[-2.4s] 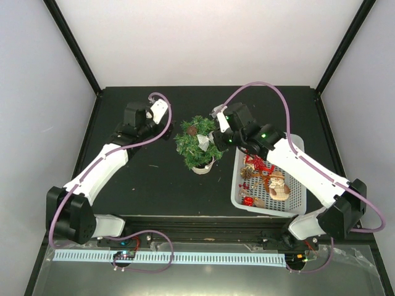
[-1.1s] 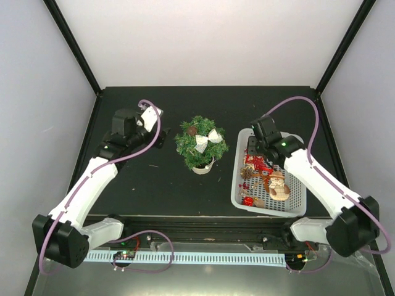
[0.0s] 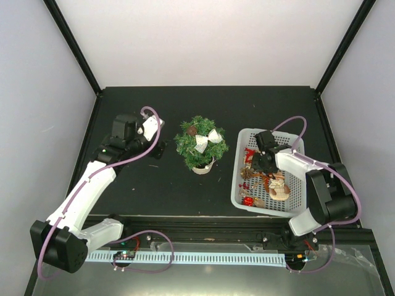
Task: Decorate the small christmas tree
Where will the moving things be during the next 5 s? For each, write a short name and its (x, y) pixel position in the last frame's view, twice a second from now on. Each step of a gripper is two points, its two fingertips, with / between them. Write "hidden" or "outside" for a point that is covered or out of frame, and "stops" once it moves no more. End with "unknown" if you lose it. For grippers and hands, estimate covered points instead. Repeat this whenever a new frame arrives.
red star topper: (257, 163) hidden hidden (262, 163) hidden hidden hidden hidden (263, 151) (244, 139) (212, 137)
robot's left gripper: (150, 129)/(168, 143) (149, 130)/(168, 144) (149, 128)/(168, 142) (150, 118)/(169, 135) (153, 122)/(170, 140) (153, 122)/(170, 140) (152, 122)/(170, 140) (152, 123)/(169, 141) (151, 115)/(169, 134) (160, 118)/(173, 141) (171, 126)/(181, 145)
robot's right gripper: (258, 166)/(262, 167) (258, 165)/(262, 166) (259, 167)/(261, 167) (265, 161)/(266, 162) (259, 170)/(266, 171) (258, 169)/(263, 170) (257, 170)/(261, 171) (261, 168)/(264, 169) (262, 159)/(265, 160) (242, 152)/(244, 152) (213, 149)/(215, 148)

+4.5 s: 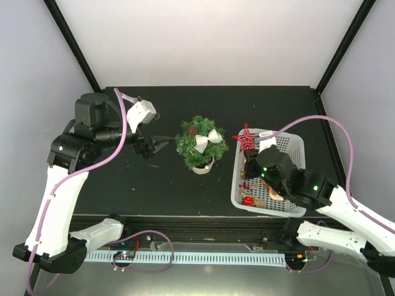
red star topper: (246, 139) (215, 137) (201, 139) (198, 140) (196, 143) (196, 128) (198, 106) (206, 109) (209, 109) (209, 111) (209, 114)
robot's left gripper: (159, 117)/(172, 140) (170, 125)/(180, 145) (177, 126)/(185, 143) (185, 130)/(191, 144) (193, 139)/(193, 140) (191, 129)/(191, 129) (192, 105)/(192, 105) (201, 109)/(201, 109) (204, 109)/(204, 109) (205, 112)/(205, 112) (206, 115)/(206, 115)
robot's right gripper: (245, 152)/(247, 151) (215, 149)/(217, 148) (203, 152)/(205, 151) (199, 153)/(202, 152) (198, 154)/(201, 152) (199, 153)/(214, 147) (227, 146)/(244, 143) (232, 150)/(248, 149) (234, 152)/(250, 151) stops

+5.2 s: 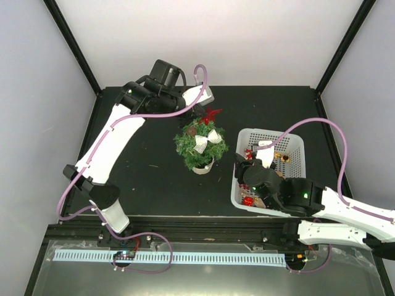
orange ribbon bow: hidden hidden hidden (265, 179) (265, 179) (265, 178) (265, 176) (269, 169) (259, 162) (237, 156) (203, 164)
red ribbon bow: hidden hidden hidden (265, 170) (265, 170) (265, 170) (266, 169) hidden hidden (251, 152) (214, 157)
gold berry sprig: hidden hidden hidden (257, 184) (257, 184) (257, 184) (261, 183) (265, 178) (260, 173) (246, 171) (217, 178)
robot's left gripper: (205, 115)/(205, 115) (201, 110)/(205, 119) (190, 99)/(200, 121) (160, 111)/(174, 133) (164, 128)/(176, 149) (166, 128)/(178, 149) (166, 129)/(178, 150) (166, 130)/(178, 150) (163, 129)/(176, 149) (159, 129)/(173, 149) (157, 128)/(171, 147)
robot's right gripper: (236, 155)/(251, 154) (236, 155)/(252, 154) (239, 152)/(255, 153) (262, 150)/(276, 155) (264, 163)/(275, 169) (263, 174)/(271, 179) (266, 175)/(266, 175) (272, 166)/(272, 166) (267, 159)/(267, 159) (248, 155)/(248, 155) (211, 165)/(211, 165)

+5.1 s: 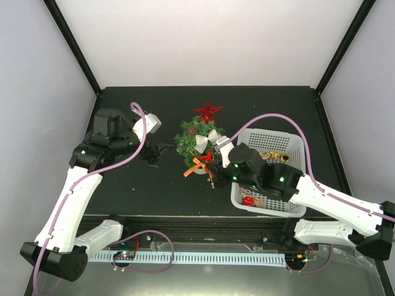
orange ribbon bow: (197, 166) (185, 168) (184, 165) (185, 161) (186, 161) (185, 162) stops
red ribbon bow: (206, 158) (195, 158) (194, 157) hidden hidden (193, 160) (193, 160) hidden hidden (195, 161) (197, 161)
gold berry sprig: (211, 180) (199, 179) (197, 175) hidden hidden hidden hidden hidden hidden hidden hidden
robot's right gripper: (207, 165)/(207, 165) (194, 165)/(194, 165) (193, 162)/(193, 162) (195, 158)/(195, 158) (196, 158)/(196, 158) (195, 158)/(195, 158) (194, 159)/(194, 159) (194, 160)/(196, 159) (193, 159)/(199, 157) (194, 160)/(203, 156) (197, 159)/(207, 155)

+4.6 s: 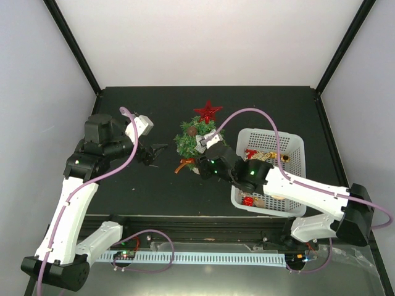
red ribbon bow: (195, 161) (197, 161) (199, 160) (200, 160) (200, 160) (221, 156) hidden hidden hidden (261, 167) (263, 167)
robot's right gripper: (195, 159)/(204, 155) (199, 159)/(209, 155) (204, 164)/(213, 161) (201, 168)/(209, 165) (206, 165)/(206, 165) (225, 159)/(225, 159) (258, 166)/(258, 166) (253, 170)/(264, 171) (211, 177)/(221, 174) (206, 185)/(216, 182) (200, 188)/(209, 185)

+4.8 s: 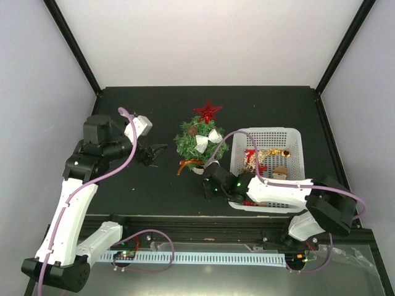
red ribbon bow: (261, 168) (268, 164) (275, 160) (279, 158) stops
white plastic basket of ornaments: (267, 170) (277, 166) (288, 162) (293, 158) stops
robot's right gripper: (200, 187)/(210, 184) (204, 187)/(214, 185) (221, 179)/(232, 178) (236, 179)/(246, 179) (214, 188)/(224, 185) (205, 191)/(216, 187) (202, 189)/(212, 185) (200, 187)/(205, 185) (202, 188)/(205, 187) (208, 189)/(210, 188) (213, 187)/(216, 187)

